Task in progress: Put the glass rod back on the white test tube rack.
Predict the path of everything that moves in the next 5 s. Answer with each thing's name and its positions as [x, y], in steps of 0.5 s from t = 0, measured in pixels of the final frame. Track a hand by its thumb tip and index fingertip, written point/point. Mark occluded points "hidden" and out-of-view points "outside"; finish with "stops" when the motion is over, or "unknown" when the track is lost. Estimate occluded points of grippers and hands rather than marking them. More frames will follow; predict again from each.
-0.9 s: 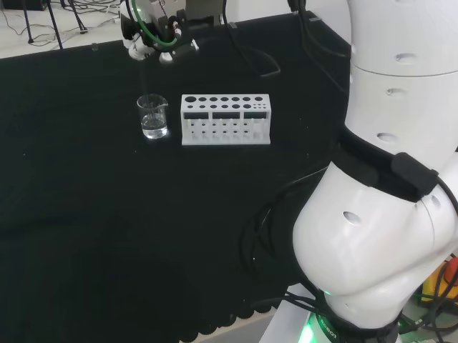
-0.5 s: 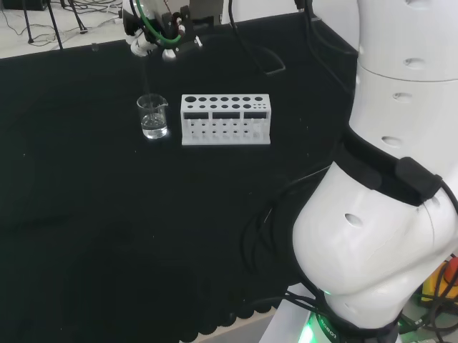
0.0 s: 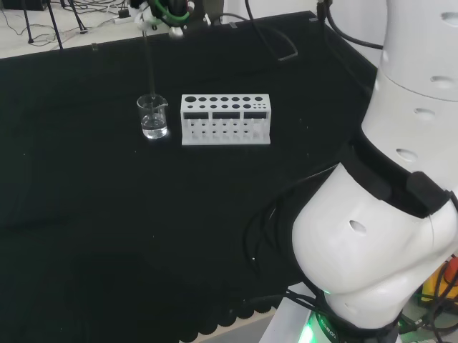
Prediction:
glass rod: [150, 63] [163, 55] [186, 51] [197, 53] [190, 60] [186, 64] [185, 65] [185, 66] [185, 68] [191, 68] [190, 67]
robot hand: [147, 25]/[140, 23] [161, 18]/[153, 14] [186, 13]/[178, 10] [198, 15]/[191, 12] [190, 22]/[182, 18] [186, 26]/[179, 22] [185, 28]/[177, 24] [185, 31]/[177, 27] [185, 34]/[177, 30] [192, 33]/[184, 29] [191, 32]/[184, 27]

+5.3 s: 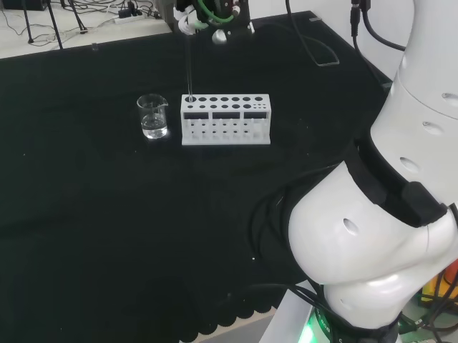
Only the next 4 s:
glass rod: [189, 67] [188, 72] [190, 75] [190, 87] [189, 97] [189, 99] stops
robot hand: [190, 31]/[182, 26] [188, 36]/[181, 32] [191, 39]/[183, 35] [192, 54]/[184, 49] [190, 64]/[183, 59] [188, 66]/[181, 62] [189, 66]/[182, 62] [192, 66]/[185, 62] [194, 65]/[187, 62]

